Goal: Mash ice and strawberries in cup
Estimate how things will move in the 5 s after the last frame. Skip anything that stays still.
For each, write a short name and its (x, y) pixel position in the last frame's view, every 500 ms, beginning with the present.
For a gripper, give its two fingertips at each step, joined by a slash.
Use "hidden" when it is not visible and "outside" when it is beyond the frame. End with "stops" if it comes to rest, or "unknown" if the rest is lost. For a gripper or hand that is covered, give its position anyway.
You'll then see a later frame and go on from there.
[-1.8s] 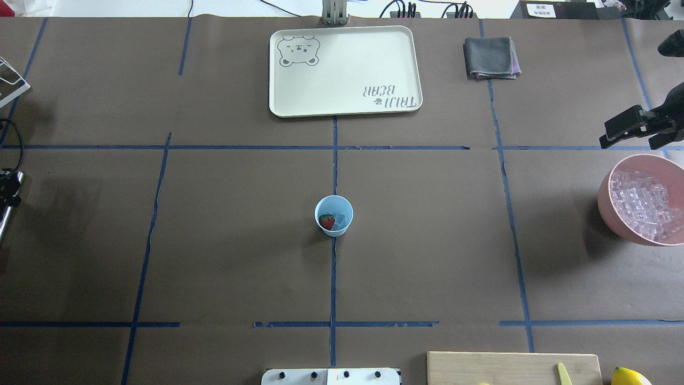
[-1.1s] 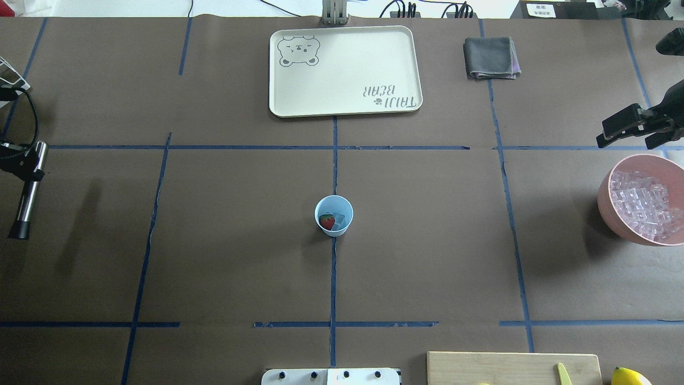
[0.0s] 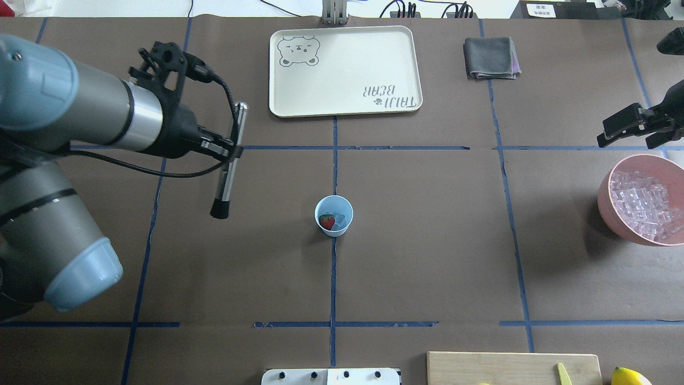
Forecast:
steel muddler with black tip: (230, 161) (310, 167) (325, 167) (334, 177) (338, 193) (341, 194) (343, 191) (335, 182) (305, 159) (273, 138) (188, 127)
robot's left gripper: (240, 145)/(252, 152) (310, 155)/(323, 162) (323, 153)/(336, 161) (333, 170)/(345, 178) (335, 186)/(347, 194) (335, 187)/(347, 195) (340, 177)/(352, 187) (337, 166)/(350, 176) (307, 145)/(319, 154) (264, 123)/(277, 130) (186, 114)/(198, 118)
robot's right gripper: (601, 143)/(646, 144) (601, 143)/(646, 144) (600, 143)/(646, 144) (600, 143)/(646, 144) (600, 144)/(645, 145) (600, 143)/(645, 145) (600, 144)/(646, 145) (599, 149)/(644, 152) (607, 149)/(652, 153) (611, 149)/(655, 153) (616, 150)/(661, 155)

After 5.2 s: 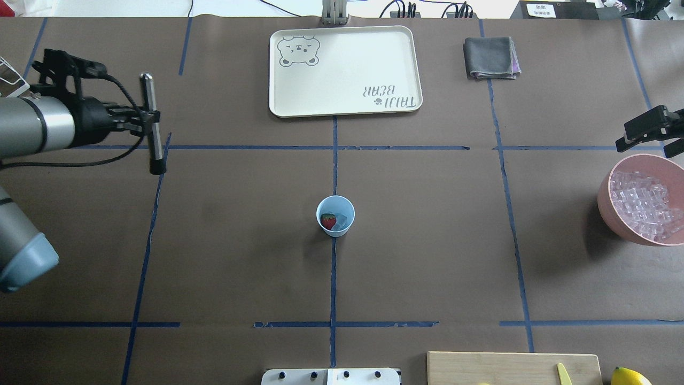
steel muddler with black tip: (152, 124) (73, 143) (14, 181) (11, 207) (30, 221) (49, 223) (57, 224) (60, 227) stops
robot's left gripper: (146, 112)/(158, 116) (45, 132)/(58, 132) outside/(11, 172) (10, 200)/(24, 200) (27, 208)/(41, 208) (48, 209)/(62, 210) (58, 210)/(71, 210) (58, 213)/(70, 214) (57, 213)/(70, 214) (59, 212)/(72, 213) (47, 206)/(84, 208)

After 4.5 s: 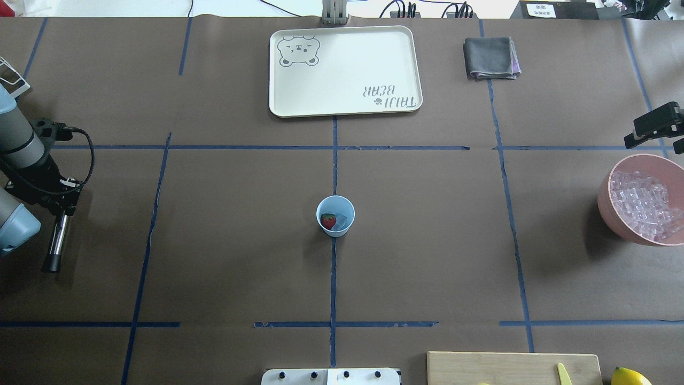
robot's left gripper: (59, 212)/(72, 213) (48, 207)/(83, 208) (30, 190)/(76, 193) outside/(6, 179) outside outside outside outside outside outside outside
robot's right gripper: (628, 144)/(674, 149) (628, 144)/(673, 148) (636, 147)/(681, 150) outside outside outside outside outside outside outside outside

